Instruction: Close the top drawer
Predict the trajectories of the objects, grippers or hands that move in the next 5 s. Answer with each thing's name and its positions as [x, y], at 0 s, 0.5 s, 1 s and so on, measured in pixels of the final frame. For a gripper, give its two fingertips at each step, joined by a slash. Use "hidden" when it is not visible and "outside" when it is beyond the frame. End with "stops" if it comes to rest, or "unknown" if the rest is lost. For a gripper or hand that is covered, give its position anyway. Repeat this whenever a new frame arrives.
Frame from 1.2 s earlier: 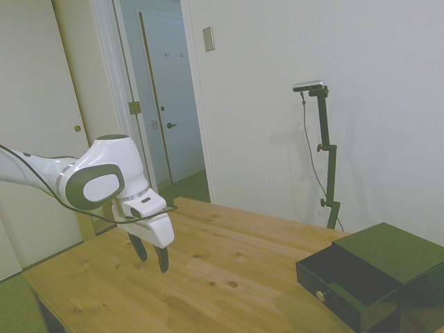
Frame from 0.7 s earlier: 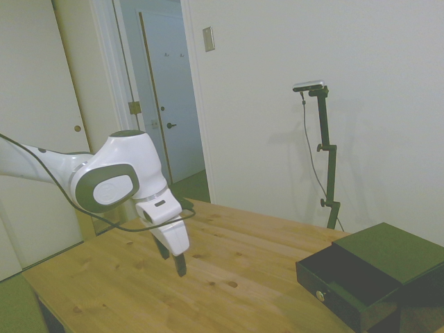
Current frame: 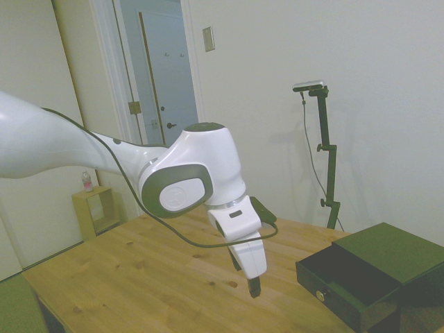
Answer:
black drawer with brass knob: [354, 282] [354, 282] [354, 282] [354, 282] [355, 282] [359, 280] [365, 276] [372, 272] [380, 266] [387, 262] [388, 262]
gripper: [255, 291]/[240, 266] [281, 294]/[263, 268] [292, 293]/[278, 273] [297, 285]/[290, 277] [304, 282]/[304, 282] [313, 277]/[313, 277] [324, 275]/[324, 275] [337, 273]/[337, 273] [346, 267]/[346, 267] [354, 260]/[354, 260] [348, 260]/[348, 260]

